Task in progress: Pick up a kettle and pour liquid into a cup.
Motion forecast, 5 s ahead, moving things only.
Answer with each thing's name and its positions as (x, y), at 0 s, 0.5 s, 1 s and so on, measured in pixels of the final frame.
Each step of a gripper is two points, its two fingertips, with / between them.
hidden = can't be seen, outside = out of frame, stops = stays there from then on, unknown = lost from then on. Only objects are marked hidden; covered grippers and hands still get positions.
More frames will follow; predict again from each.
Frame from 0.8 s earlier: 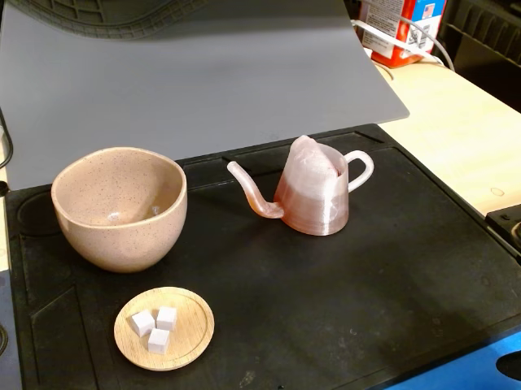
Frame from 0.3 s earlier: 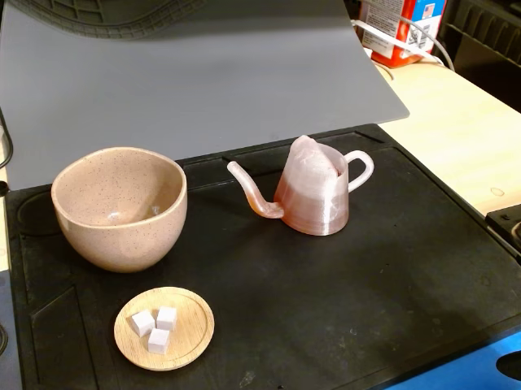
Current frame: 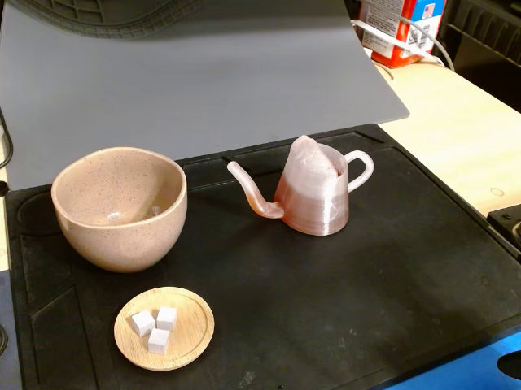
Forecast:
translucent pink kettle: (309, 189) (309, 189) (309, 189) (309, 189) (309, 189) (309, 189) (309, 189) (309, 189) (308, 189) (301, 172) (275, 121)
gripper: outside (517, 339)/(516, 339) (452, 203)/(451, 203) (429, 172)/(414, 176) (389, 148)/(372, 155) (369, 153)/(346, 163) (364, 151)/(342, 161) (353, 150)/(332, 161) (359, 150)/(357, 152) (357, 118)/(355, 119) (329, 73)/(327, 75)

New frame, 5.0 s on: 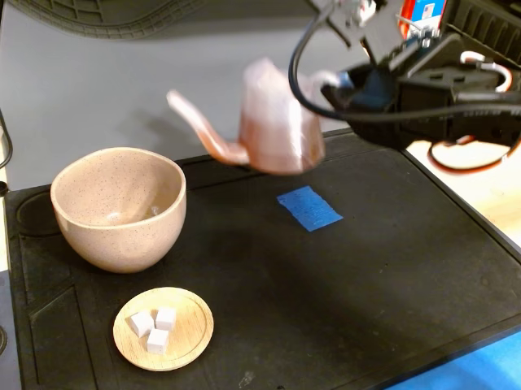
translucent pink kettle: (275, 121) (261, 111) (270, 128) (263, 126) (256, 123) (266, 114) (318, 171) (312, 175) (312, 179) stops
gripper: (329, 73)/(327, 75) (314, 60)/(312, 62) (305, 47)/(303, 49) (292, 50)/(291, 52) (278, 37)/(277, 40) (311, 54)/(309, 56) (370, 131)/(369, 132) (364, 141)/(362, 142) (355, 138)/(343, 145) (384, 159)/(372, 166) (483, 175)/(482, 175)

